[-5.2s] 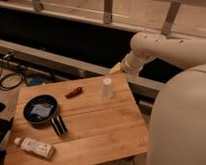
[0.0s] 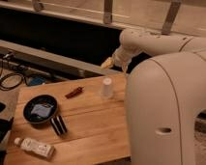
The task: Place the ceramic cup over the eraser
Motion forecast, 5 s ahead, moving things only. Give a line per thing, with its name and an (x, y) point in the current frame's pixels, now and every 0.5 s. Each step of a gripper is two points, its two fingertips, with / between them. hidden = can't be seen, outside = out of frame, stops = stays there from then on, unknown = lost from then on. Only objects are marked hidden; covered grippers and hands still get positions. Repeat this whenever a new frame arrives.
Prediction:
robot's right gripper: (103, 69)/(122, 71) (110, 64)/(128, 69) (102, 67)/(121, 70) (98, 68)/(117, 70) (98, 69)/(117, 71) (101, 71)/(119, 73) (97, 72)/(116, 73) (98, 75)/(116, 76) (99, 78)/(117, 80) (95, 78)/(113, 79) (100, 76)/(117, 78)

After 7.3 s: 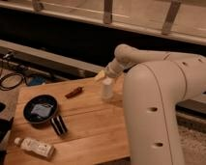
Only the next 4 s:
translucent plastic cup: (108, 89) (107, 89) (107, 89) (106, 89) (106, 89) (105, 89) (104, 89) (102, 89) (101, 89)
robot's right gripper: (95, 81)/(112, 82) (98, 82)/(115, 82) (98, 83)/(114, 84) (95, 83)/(112, 83) (94, 84)/(110, 84) (93, 84)/(109, 84) (94, 85)/(106, 85) (99, 85)/(101, 85) (99, 85)/(100, 85)

